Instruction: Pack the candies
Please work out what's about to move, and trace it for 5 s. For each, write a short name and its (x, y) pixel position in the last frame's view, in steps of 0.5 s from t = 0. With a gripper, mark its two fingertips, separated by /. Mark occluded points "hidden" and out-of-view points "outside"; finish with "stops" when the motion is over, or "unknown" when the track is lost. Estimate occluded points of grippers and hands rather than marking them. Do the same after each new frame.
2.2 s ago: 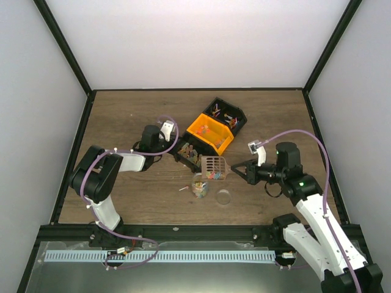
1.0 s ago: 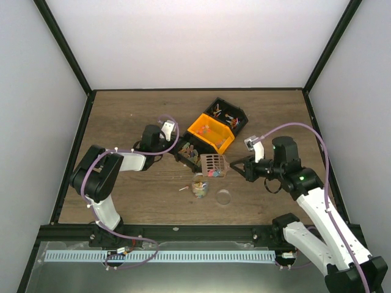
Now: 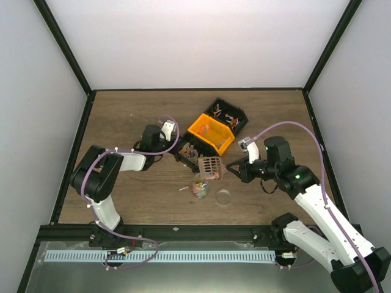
brown slotted scoop: (212, 168) (212, 168) (211, 167) (211, 167) (211, 164) (214, 150) (215, 146) stops
black bin of flat candies: (195, 152) (195, 152) (195, 152) (195, 152) (195, 152) (198, 152) (199, 151) (201, 149) stops
orange bin: (211, 134) (211, 134) (211, 134) (211, 134) (211, 134) (213, 133) (214, 131) (214, 129) stops
black bin of lollipops: (226, 117) (226, 117) (227, 117) (227, 117) (227, 117) (229, 116) (229, 114) (229, 112) stops
robot's left gripper: (182, 137)/(184, 138) (182, 137)/(184, 138) (182, 137)/(184, 138) (182, 137)/(184, 138) (182, 137)/(184, 138) (184, 137)/(185, 138) (186, 134)/(188, 135) (187, 130)/(189, 131) stops
robot's right gripper: (227, 167)/(228, 166) (228, 164)/(229, 163) (228, 164)/(229, 163) (225, 165)/(227, 164) (225, 162)/(226, 162) (225, 149)/(227, 149) (227, 138)/(228, 138) (225, 139)/(226, 139) (228, 139)/(230, 140) (225, 139)/(226, 140) (220, 136)/(221, 137)

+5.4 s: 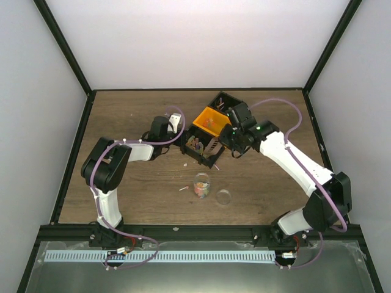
brown slotted scoop: (213, 145) (214, 149) (213, 150) (200, 144) (208, 147) stops
robot's left gripper: (184, 130)/(191, 132) (185, 131)/(192, 133) (185, 131)/(192, 133) (185, 131)/(192, 133) (185, 128)/(192, 131) (181, 123)/(188, 127) (185, 127)/(191, 130) (184, 125)/(187, 126) (188, 125)/(189, 126) (189, 125)/(191, 126) (186, 123)/(187, 124)
robot's right gripper: (222, 141)/(223, 142) (221, 144)/(223, 145) (216, 144)/(217, 145) (207, 142)/(208, 142) (214, 143)/(216, 144) (215, 141)/(217, 142) (211, 142)/(212, 142) (210, 140)/(212, 141) (215, 141)/(216, 142) stops

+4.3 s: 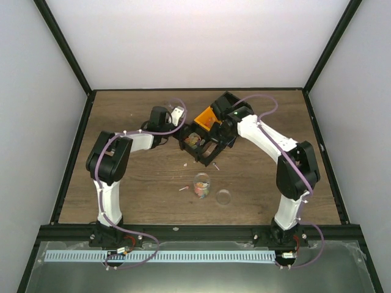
brown slotted scoop: (211, 148) (209, 147) (207, 146) (207, 145) (207, 144) (209, 146) (208, 145) (206, 144) stops

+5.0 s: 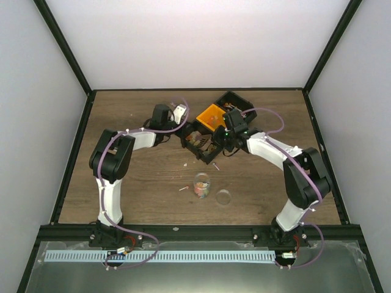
brown slotted scoop: (205, 142) (203, 139) (208, 143) (211, 147) (207, 142) (209, 144) (207, 142) (207, 141) (206, 140) (202, 138) (201, 137)
orange bin: (217, 122) (212, 118) (219, 123) (218, 123) (213, 117) (216, 120) (215, 118) (219, 123) (218, 122) (214, 118) (211, 116)
black bin of lollipops: (235, 108) (229, 103) (238, 109) (237, 108) (229, 102) (233, 106) (231, 104) (238, 108) (236, 107) (231, 104) (227, 101)
robot's right gripper: (213, 139)/(214, 140) (209, 138)/(210, 138) (215, 139)/(217, 140) (218, 143)/(219, 144) (216, 137)/(217, 138) (218, 140)/(220, 141) (214, 137)/(215, 138) (215, 138)/(216, 139) (216, 139)/(217, 140) (212, 136)/(213, 137) (207, 135)/(208, 136)

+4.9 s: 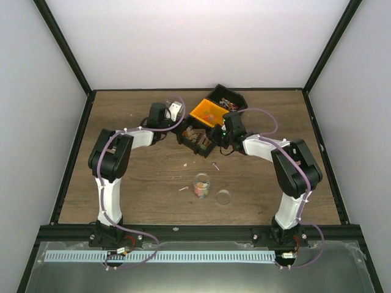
brown slotted scoop: (200, 137) (201, 138) (203, 140) (204, 140) (207, 140) (210, 140) (213, 139) (216, 138) (220, 140) (221, 152) (222, 161)
orange bin: (211, 116) (212, 116) (215, 118) (217, 120) (219, 121) stops
black bin of lollipops: (227, 101) (228, 102) (230, 104) (234, 107) stops
robot's right gripper: (207, 136)/(208, 136) (209, 138)/(209, 138) (211, 141)/(212, 142) (213, 141)/(214, 142) (217, 143)/(217, 144) (221, 141)/(221, 142) (230, 136)/(230, 136) (235, 139)/(235, 140) (237, 142)/(238, 143) (238, 154)/(238, 154) (239, 162)/(239, 162)

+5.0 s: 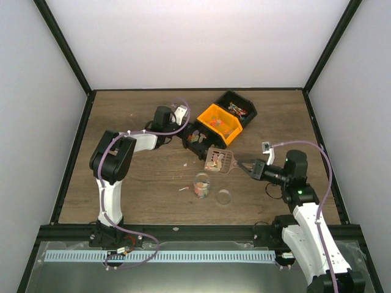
brown slotted scoop: (222, 161) (223, 162) (223, 163) (221, 166) (220, 165) (214, 167) (216, 165) (219, 164) (219, 163) (225, 154) (236, 137)
robot's right gripper: (239, 162)/(239, 162) (240, 161)/(240, 161) (239, 164)/(240, 163) (236, 165)/(237, 165) (236, 164)/(237, 164) (229, 165)/(230, 165) (232, 165)/(233, 164) (233, 162)/(234, 162) (233, 160)/(234, 160) (233, 161)/(234, 161) (240, 145)/(241, 145)

